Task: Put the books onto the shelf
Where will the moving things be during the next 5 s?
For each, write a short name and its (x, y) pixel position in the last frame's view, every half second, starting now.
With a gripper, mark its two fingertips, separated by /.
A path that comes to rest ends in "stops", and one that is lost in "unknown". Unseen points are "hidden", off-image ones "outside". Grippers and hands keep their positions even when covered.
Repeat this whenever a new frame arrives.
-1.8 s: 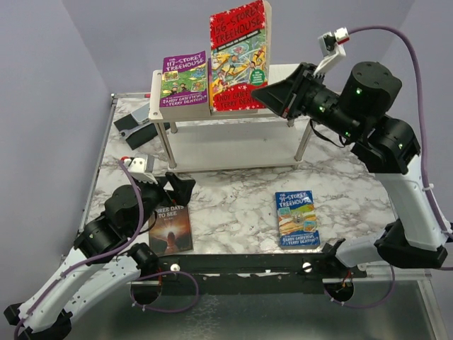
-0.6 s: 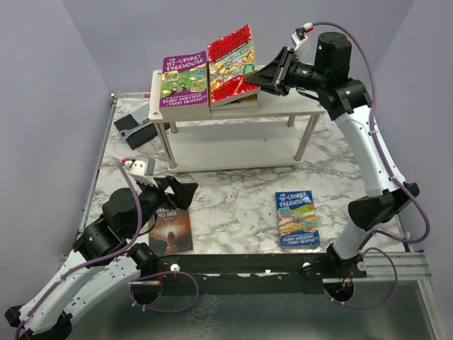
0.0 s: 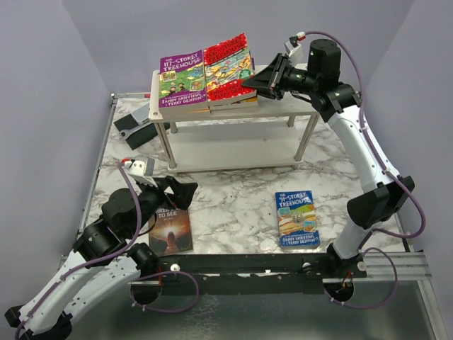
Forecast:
blue Treehouse book: (297, 219) (297, 219) (297, 219) (297, 219) (297, 219) (297, 219) (297, 219) (297, 219) (297, 219) (293, 218) (287, 218)
robot's right gripper: (242, 86)/(243, 87) (244, 86)/(246, 89) (248, 86)/(250, 89) (249, 90)/(250, 92) (247, 87)/(249, 91) (250, 84)/(257, 91) (275, 92)/(287, 97) (294, 151)/(310, 158) (293, 193)/(311, 204) (301, 203)/(318, 215) (292, 207)/(304, 215)

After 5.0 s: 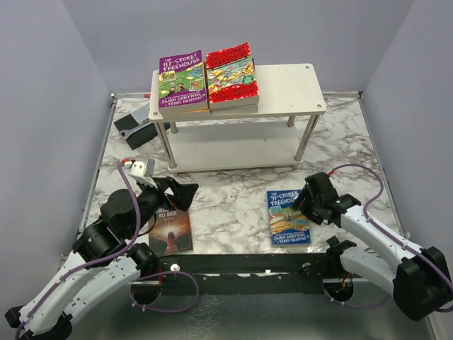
blue Treehouse book: (288, 217) (265, 222) (256, 224) (255, 224) (247, 223) (242, 223) (241, 223) (243, 223) (243, 217) (245, 207) (240, 200)
robot's left gripper: (176, 178)/(198, 184) (187, 182)/(209, 187) (196, 194)/(217, 196) (209, 214)/(228, 213) (217, 219)/(235, 216) (220, 218)/(238, 215) (229, 220)/(240, 218) (233, 224)/(236, 224) (233, 216)/(236, 215) (235, 205)/(236, 204) (229, 199)/(229, 198)
robot's right gripper: (293, 206)/(306, 215) (274, 215)/(282, 221) (261, 215)/(275, 220) (259, 220)/(274, 222) (258, 222)/(262, 222) (257, 223)/(257, 223) (257, 226)/(257, 226) (259, 230)/(259, 230) (257, 223)/(264, 226) (255, 217)/(260, 217) (253, 218)/(254, 216)

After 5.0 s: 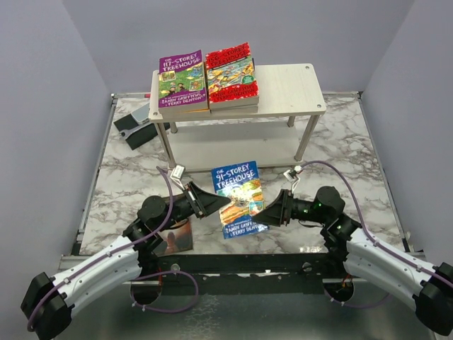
blue Treehouse book: (240, 200) (236, 192) (233, 185) (229, 178) (220, 165) (210, 153) (200, 144) (197, 144) (194, 143) stops
robot's left gripper: (229, 199)/(229, 198) (222, 196)/(223, 196) (217, 195)/(219, 195) (195, 185)/(211, 181) (170, 170)/(193, 171) (162, 172)/(187, 175) stops
robot's right gripper: (253, 218)/(254, 216) (252, 212)/(252, 211) (247, 208)/(248, 208) (242, 192)/(243, 193) (226, 175)/(227, 176) (210, 161)/(212, 162) (208, 151)/(209, 153) (205, 153)/(206, 155) (202, 152)/(203, 153) stops

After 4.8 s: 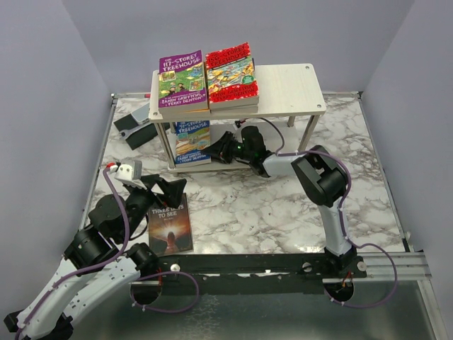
robot's right gripper: (201, 154)/(203, 155) (199, 156)/(203, 161) (201, 158)/(208, 164) (206, 155)/(215, 160) (209, 150)/(219, 155) (207, 151)/(211, 153) (203, 150)/(211, 153) (210, 160)/(220, 163) (190, 191)/(200, 191) (182, 207)/(192, 206) (182, 214)/(190, 213)

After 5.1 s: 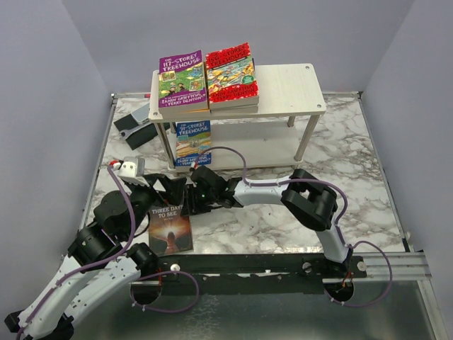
dark Three Days to See book: (169, 225) (169, 225) (183, 228) (222, 224) (243, 218) (243, 218) (243, 218) (242, 216) (245, 216) (248, 211) (244, 209)
robot's left gripper: (160, 173)/(185, 176) (160, 173)/(185, 176) (163, 173)/(188, 176) (182, 178)/(206, 182) (202, 203)/(223, 205) (212, 217)/(231, 216) (222, 214)/(240, 213) (223, 212)/(240, 211) (225, 214)/(241, 213) (226, 221)/(241, 220) (233, 224)/(238, 221)
robot's right gripper: (182, 215)/(190, 214) (188, 215)/(188, 215) (200, 218)/(200, 218) (245, 215)/(245, 215) (265, 211)/(266, 212) (261, 217)/(273, 219) (254, 216)/(264, 220) (256, 219)/(256, 219) (260, 218)/(260, 218) (263, 212)/(263, 212) (259, 210)/(259, 210)

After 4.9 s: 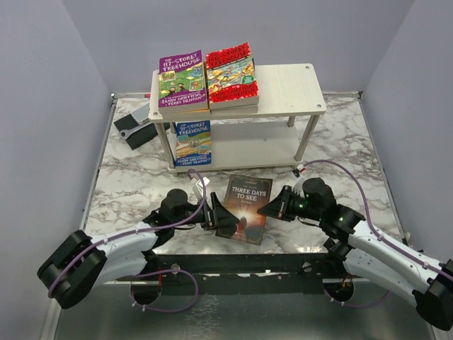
dark Three Days to See book: (245, 210) (243, 205) (240, 201) (237, 196) (234, 194) (231, 191) (234, 184) (236, 174) (236, 161) (231, 156) (230, 153)
robot's left gripper: (231, 224)/(239, 221) (235, 220)/(235, 220) (233, 217)/(233, 216) (232, 211)/(232, 211) (229, 210)/(229, 209) (227, 207)/(227, 207) (214, 194)/(223, 192) (180, 171)/(203, 171) (167, 173)/(192, 175) stops
robot's right gripper: (260, 210)/(260, 210) (258, 208)/(258, 208) (253, 208)/(259, 211) (247, 219)/(248, 221) (248, 218)/(249, 219) (244, 213)/(244, 213) (243, 202)/(244, 203) (241, 187)/(242, 187) (241, 173)/(242, 173) (241, 173)/(241, 173) (237, 162)/(242, 164)

